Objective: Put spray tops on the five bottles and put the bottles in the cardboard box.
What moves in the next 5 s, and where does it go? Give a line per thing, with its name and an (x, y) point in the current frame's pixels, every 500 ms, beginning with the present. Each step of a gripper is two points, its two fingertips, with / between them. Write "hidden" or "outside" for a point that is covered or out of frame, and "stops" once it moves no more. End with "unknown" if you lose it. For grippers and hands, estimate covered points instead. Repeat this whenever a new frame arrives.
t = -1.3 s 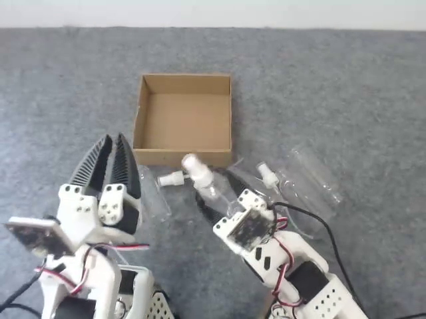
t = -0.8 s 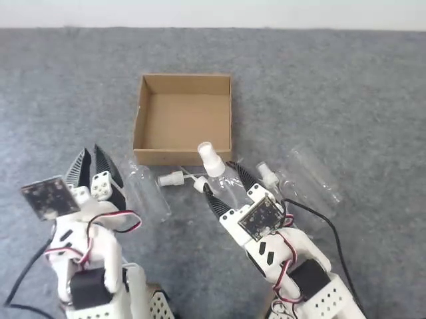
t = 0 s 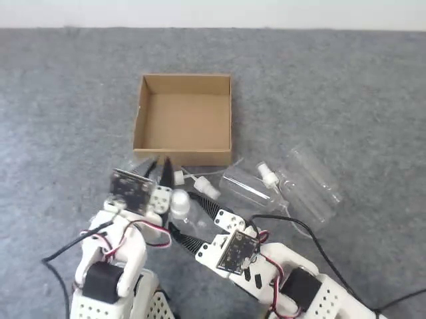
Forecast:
clear bottle with white spray top: (188, 215) (194, 211) (199, 208) (205, 205) (212, 200) (214, 199) stops
cardboard box: (184, 119) (184, 119) (184, 119) (184, 119) (184, 119) (184, 119) (184, 116) (194, 110) (202, 107) (207, 105) (203, 110)
left gripper: (156, 159)/(168, 157) (146, 158)/(157, 156) (135, 157)/(146, 155) (124, 156)/(136, 154) (120, 146)/(130, 146) (118, 141)/(128, 140) (122, 142)/(132, 140) (135, 137)/(145, 136) (148, 132)/(158, 132) (158, 130)/(168, 130) (158, 136)/(168, 136)
right gripper: (169, 223)/(188, 193) (175, 219)/(194, 191) (181, 215)/(200, 188) (186, 211)/(206, 186) (193, 204)/(212, 180) (195, 201)/(215, 177) stops

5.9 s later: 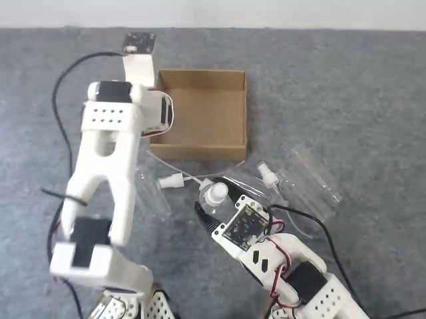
clear bottle with white spray top: (214, 198) (220, 192) (223, 190) (233, 180) (231, 165) (216, 146) (210, 117) (203, 95) (193, 84) (182, 75) (179, 74)
left gripper: (144, 122)/(157, 122) (116, 132)/(131, 129) (115, 154)/(131, 150) (118, 160)/(134, 155) stops
right gripper: (196, 202)/(215, 178) (202, 195)/(222, 173) (204, 193)/(224, 171) (211, 180)/(234, 158) (207, 163)/(232, 140) (192, 146)/(220, 123) (188, 121)/(218, 100) (182, 97)/(212, 80) (174, 84)/(202, 70) (163, 74)/(192, 64) (158, 72)/(189, 63)

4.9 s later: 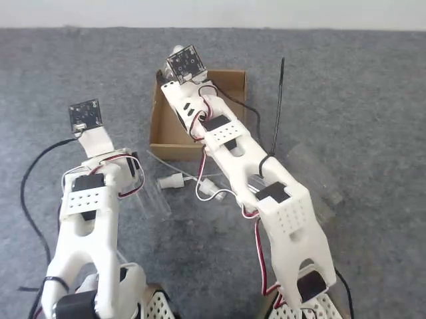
clear bottle with white spray top: (180, 73) (178, 78) (178, 78) (172, 78) stops
left gripper: (117, 160)/(135, 154) (118, 162)/(136, 156) (118, 162)/(136, 156) (118, 162)/(136, 156) (118, 162)/(136, 156) (113, 162)/(131, 156) (109, 159)/(127, 152) (106, 159)/(124, 153) (102, 160)/(120, 153) (95, 161)/(112, 154) (93, 161)/(111, 154)
right gripper: (158, 71)/(189, 62) (158, 74)/(190, 67) (159, 74)/(189, 68) (155, 76)/(188, 68) (158, 79)/(188, 71) (160, 81)/(189, 73) (170, 93)/(197, 81) (186, 111)/(213, 97) (202, 130)/(230, 115) (213, 173)/(240, 155) (254, 181)/(281, 166)

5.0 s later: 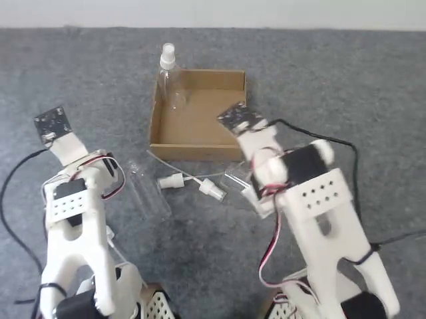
clear plastic bottle: hidden hidden hidden hidden hidden hidden hidden hidden hidden (279, 202) (250, 198)
clear plastic bottle: (249, 187) (249, 187) (249, 187) (247, 188) (244, 188) (241, 188) (239, 187) (239, 187) (239, 187) (240, 187) hidden
white spray top with tube: hidden (274, 186) (274, 186) (271, 187) (268, 189) (265, 190) stops
right gripper: (254, 181)/(281, 166) (279, 183)/(307, 165) (282, 190)/(310, 172) (282, 197)/(311, 178) (281, 204)/(311, 183) (278, 207)/(307, 187) (273, 205)/(298, 188) (272, 205)/(295, 188) (274, 200)/(298, 183) (267, 204)/(292, 185) (233, 201)/(260, 182)

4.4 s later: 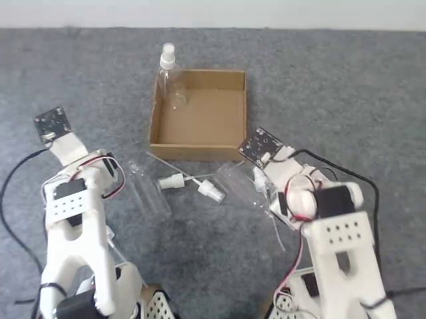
clear plastic bottle: (285, 203) (255, 199) (226, 194) (202, 191) (202, 191) (202, 191) (205, 190) (209, 189) (214, 189) (217, 196) (243, 184)
left gripper: (93, 161)/(111, 154) (93, 161)/(111, 154) (93, 161)/(111, 154) (93, 161)/(111, 154) (92, 157)/(111, 149) (97, 143)/(123, 137) (138, 149)/(162, 148) (168, 154)/(190, 158) (179, 156)/(200, 163) (178, 161)/(199, 168) (173, 167)/(190, 177)
right gripper: (274, 204)/(298, 185) (240, 202)/(266, 182) (207, 199)/(234, 179) (179, 196)/(208, 175) (181, 197)/(208, 172) (180, 197)/(207, 172) (184, 196)/(211, 172) (190, 196)/(217, 173) (194, 198)/(221, 176) (197, 204)/(224, 180) (222, 186)/(252, 166)

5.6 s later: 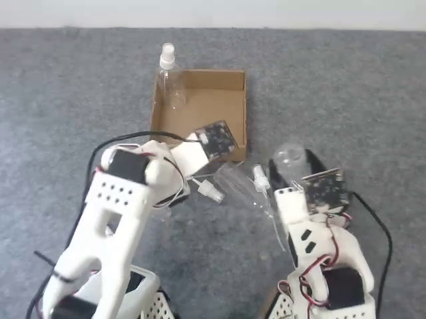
clear plastic bottle: (293, 164) (315, 160) (324, 158) stops
clear plastic bottle: (240, 187) (240, 187) (240, 187) (240, 187) (240, 187) (242, 187) (246, 188) (250, 189) stops
white spray top with tube: (181, 179) hidden hidden hidden hidden hidden hidden (178, 187) stops
left gripper: (172, 171)/(184, 191) (185, 177)/(187, 201) (196, 180)/(193, 207) (204, 182)/(200, 211) (207, 183)/(203, 210) (211, 184)/(206, 212) (211, 183)/(207, 211) (212, 183)/(207, 209) (213, 186)/(207, 207) (215, 190)/(214, 204) (210, 191)/(216, 202)
right gripper: (271, 159)/(307, 149) (295, 153)/(332, 148) (305, 151)/(341, 148) stops

